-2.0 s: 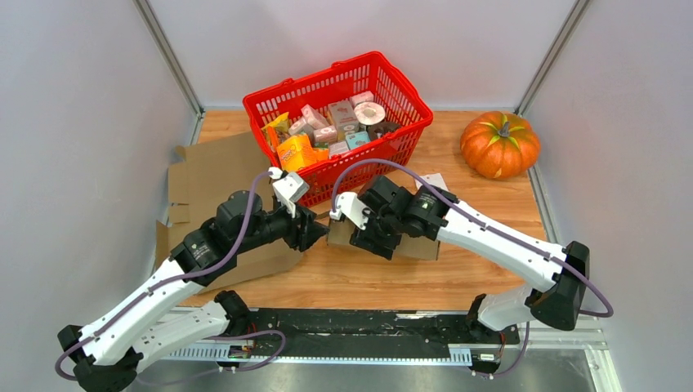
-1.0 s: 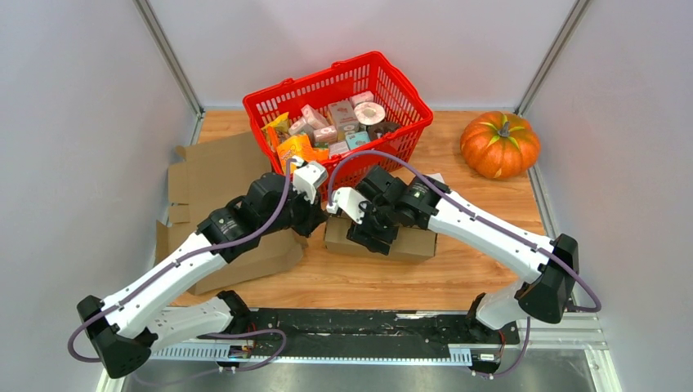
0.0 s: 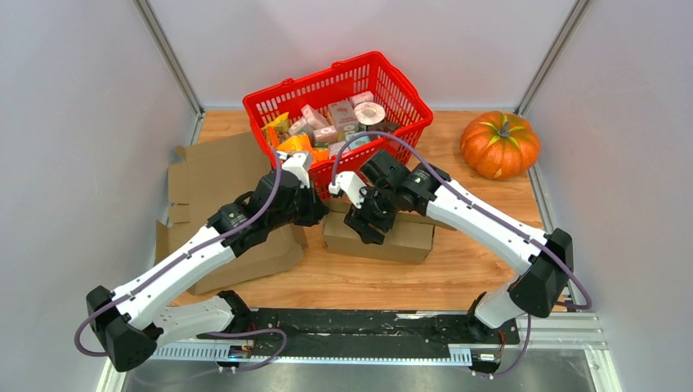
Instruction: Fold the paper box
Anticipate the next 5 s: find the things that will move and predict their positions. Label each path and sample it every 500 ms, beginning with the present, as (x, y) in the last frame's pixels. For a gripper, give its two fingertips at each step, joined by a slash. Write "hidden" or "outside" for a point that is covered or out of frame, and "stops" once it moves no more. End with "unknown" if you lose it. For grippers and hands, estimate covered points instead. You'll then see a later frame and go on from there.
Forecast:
robot's right gripper: (365, 240)/(372, 220) (364, 239)/(372, 218) (361, 231)/(383, 209) (370, 230)/(393, 208) (405, 203)/(438, 195) (431, 219)/(443, 218) (432, 217)/(443, 215) (440, 220)/(440, 220) (436, 221)/(436, 221) (436, 218)/(436, 218) (434, 216)/(434, 216)

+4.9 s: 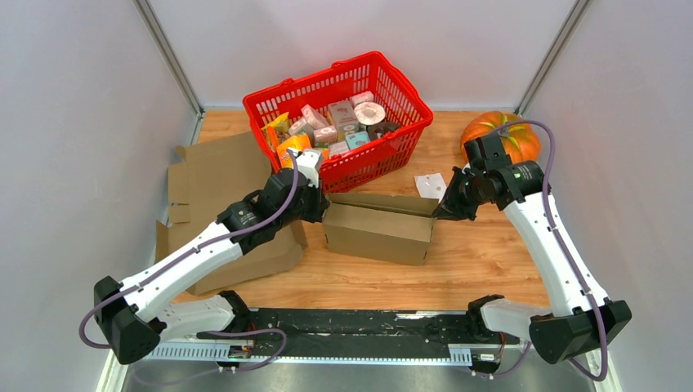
robot's right gripper: (434, 215)/(434, 215) (433, 218)/(433, 218) (434, 213)/(434, 213) (434, 216)/(434, 216) (423, 224)/(448, 227) (426, 198)/(444, 213) (430, 208)/(436, 214) (433, 215)/(434, 215) (431, 208)/(438, 213) (429, 208)/(438, 213) (434, 214)/(442, 218)

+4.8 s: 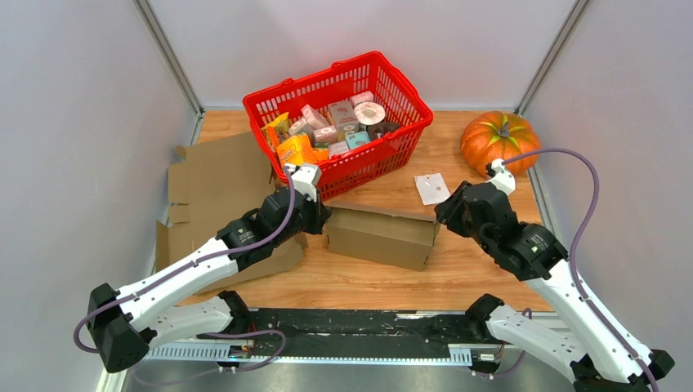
folded brown cardboard box: (381, 236) (380, 236) (376, 239) (372, 244) (370, 247) stops
robot's left gripper: (330, 213)/(330, 213) (329, 214)/(329, 214) (314, 227)/(329, 234) (313, 210)/(316, 211) (329, 230)/(329, 231) (336, 224)/(336, 224) (327, 238)/(328, 238) (337, 243)/(337, 243) (343, 230)/(343, 230) (353, 239)/(353, 239) (345, 242)/(345, 242)
robot's right gripper: (437, 208)/(447, 212) (432, 216)/(435, 218) (426, 213)/(428, 214) (422, 212)/(424, 213) (419, 210)/(420, 211) (417, 208)/(418, 209) (417, 209)/(418, 210) (419, 212)/(425, 213) (418, 217)/(423, 217) (419, 221)/(420, 221) (418, 222)/(418, 222)

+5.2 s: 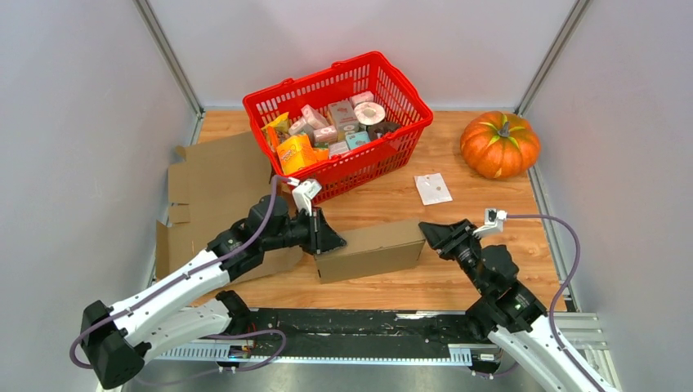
folded brown cardboard box: (370, 250) (370, 249) (370, 249) (370, 246) (374, 231) (376, 240) (377, 245) (405, 246) (470, 247) (486, 253) (484, 263)
robot's left gripper: (344, 240)/(345, 241) (315, 227)/(329, 232) (314, 246)/(324, 245) (317, 243)/(322, 242) (320, 228)/(324, 227) (306, 274)/(314, 275) (314, 253)/(332, 253) (351, 251)/(367, 252) (426, 245)/(439, 247) (436, 256)/(456, 265) (435, 236)/(452, 246)
robot's right gripper: (420, 225)/(425, 227) (415, 219)/(437, 223) (412, 228)/(422, 232) (416, 229)/(417, 229) (419, 216)/(421, 217) (422, 233)/(442, 244) (414, 233)/(436, 244) (419, 232)/(441, 243) (502, 227)/(523, 251) (522, 218)/(548, 244) (513, 207)/(543, 230)

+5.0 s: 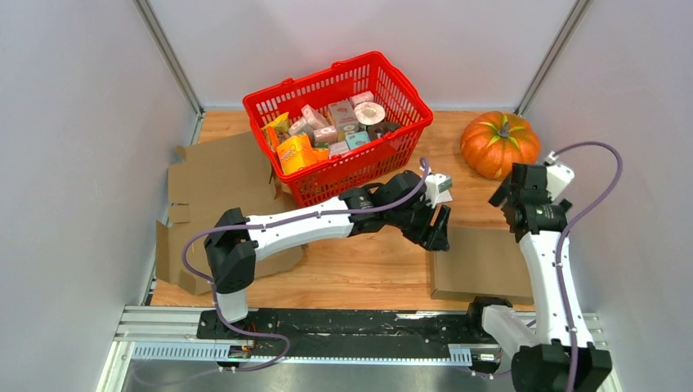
flat cardboard box blank: (225, 213) (225, 213) (225, 213) (225, 213) (225, 213) (225, 213) (225, 213) (225, 213) (226, 208) (227, 201) (228, 195)
red basket of groceries: (338, 127) (338, 127) (338, 127) (338, 127) (348, 123) (359, 119) stops
robot's left gripper: (433, 239)/(449, 248) (432, 263)/(440, 267) (368, 258)/(385, 268) (252, 228)/(270, 227) (277, 202)/(277, 202) (310, 170)/(310, 170) (241, 207)/(259, 201) (241, 252)/(256, 245) (268, 252)/(282, 250) (276, 233)/(292, 241) (268, 224)/(284, 233)
robot's right gripper: (507, 202)/(538, 223) (471, 184)/(506, 197) (420, 203)/(451, 204) (338, 237)/(356, 228) (331, 239)/(343, 230) (340, 237)/(357, 227) (290, 255)/(315, 235) (296, 237)/(315, 228) (299, 223)/(299, 223) (288, 172)/(288, 172) (287, 165)/(287, 165)

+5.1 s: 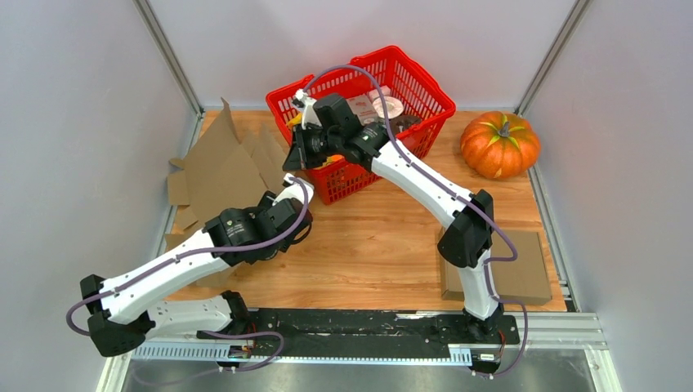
flat cardboard box blank: (228, 193) (229, 190) (235, 179) (250, 180) (254, 180) (304, 172) (330, 171) (345, 172) (354, 174) (346, 177) (340, 178)
robot's left gripper: (264, 220)/(283, 230) (270, 215)/(272, 217) (233, 189)/(233, 189) (220, 152)/(220, 152) (222, 162)/(222, 162) (249, 162)/(262, 160) (216, 139)/(237, 148) (215, 135)/(239, 139) (287, 133)/(299, 134) (299, 148)/(315, 150) (275, 136)/(297, 140)
robot's right gripper: (286, 167)/(286, 167) (283, 169)/(283, 169) (301, 183)/(324, 167) (293, 223)/(316, 187) (281, 190)/(291, 173) (316, 170)/(316, 170) (393, 179)/(393, 179) (407, 150)/(407, 150) (413, 136)/(413, 136) (410, 133)/(410, 133) (405, 134)/(405, 134)

